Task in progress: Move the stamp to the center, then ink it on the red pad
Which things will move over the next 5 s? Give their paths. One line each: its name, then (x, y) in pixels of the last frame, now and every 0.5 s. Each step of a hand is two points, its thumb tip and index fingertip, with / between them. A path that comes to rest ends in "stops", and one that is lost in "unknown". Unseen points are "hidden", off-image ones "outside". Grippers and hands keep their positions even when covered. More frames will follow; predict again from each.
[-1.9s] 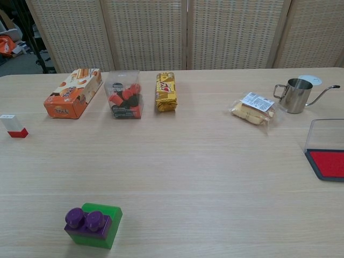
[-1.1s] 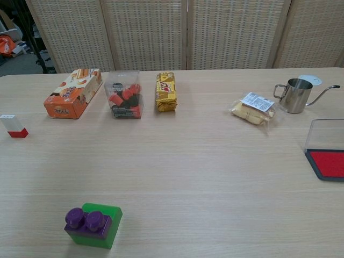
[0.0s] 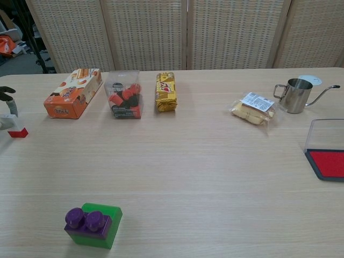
white and red stamp: (15, 126) (34, 116) (89, 100) (142, 103) (183, 119) (180, 132) stops
left robot hand: (12, 125)/(16, 117) (29, 113)/(33, 105) (84, 97)/(89, 89) (138, 100)/(144, 92) (181, 116)/(187, 107) (178, 131)/(182, 119) (179, 133)/(189, 107) (165, 94)/(177, 51) (53, 42)/(58, 0) outside outside
right robot hand: outside outside outside outside outside outside outside outside outside (331, 76)/(302, 18) (252, 90)/(237, 60)

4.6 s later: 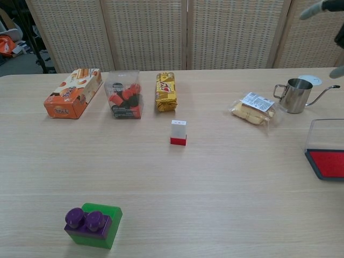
white and red stamp: (178, 133) (178, 133) (178, 133) (178, 133) (178, 133) (178, 133) (179, 133) (178, 126) (208, 102) (287, 91) (334, 125)
right robot hand: (331, 76)/(302, 18) (233, 94)/(221, 70) (208, 108)/(200, 92) (188, 120)/(183, 111) (188, 125)/(183, 115) (185, 129)/(180, 119) (183, 130)/(179, 122) (181, 121)/(176, 114) (213, 96)/(207, 88) (296, 83)/(288, 75) (343, 118)/(336, 109)

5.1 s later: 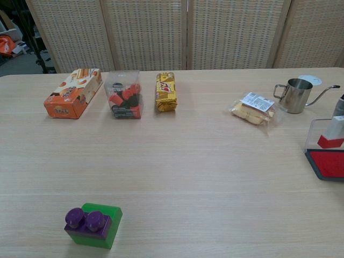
white and red stamp: (334, 132) (340, 144) (343, 150) (343, 153) (343, 153) (343, 153) (334, 131) (304, 120) (286, 135) (284, 144) (284, 149)
right robot hand: (343, 125)/(336, 117) (343, 137)/(340, 129) outside outside outside outside outside (315, 114)/(305, 106) (294, 129)/(286, 122) (293, 139)/(285, 132) (294, 146)/(286, 139)

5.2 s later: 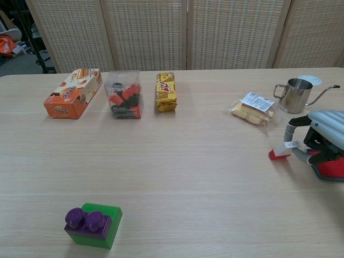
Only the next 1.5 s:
white and red stamp: (284, 150) (284, 147) (282, 145) (281, 144)
right robot hand: (294, 149)/(287, 142) (294, 147)/(288, 140) (293, 147)/(283, 133) (298, 131)/(284, 107)

